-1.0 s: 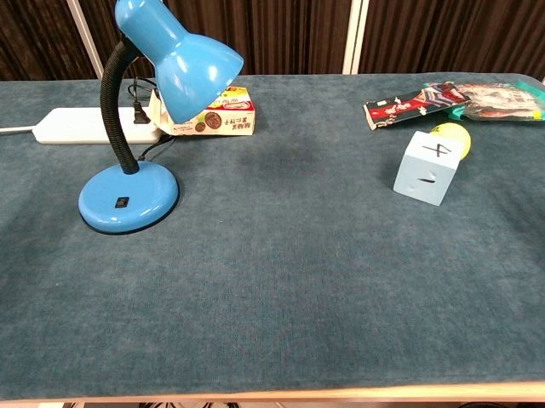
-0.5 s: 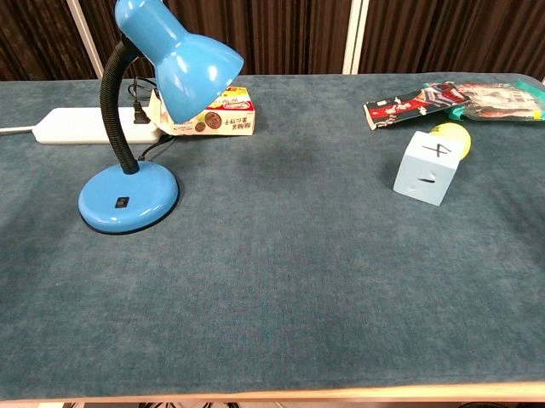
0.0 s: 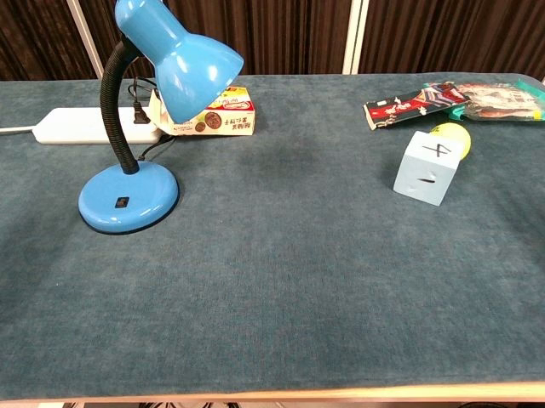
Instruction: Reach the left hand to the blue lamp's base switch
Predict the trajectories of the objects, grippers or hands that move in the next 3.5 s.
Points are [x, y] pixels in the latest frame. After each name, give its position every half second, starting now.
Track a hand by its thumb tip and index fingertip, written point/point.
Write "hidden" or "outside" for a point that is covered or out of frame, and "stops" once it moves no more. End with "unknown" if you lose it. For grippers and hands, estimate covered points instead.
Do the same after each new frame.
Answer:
left robot hand: outside [0, 212]/[31, 150] [54, 226]/[97, 184] [78, 234]/[118, 195] [82, 242]/[123, 203] [81, 247]/[122, 205] [56, 230]/[98, 161] [22, 199]/[62, 92]

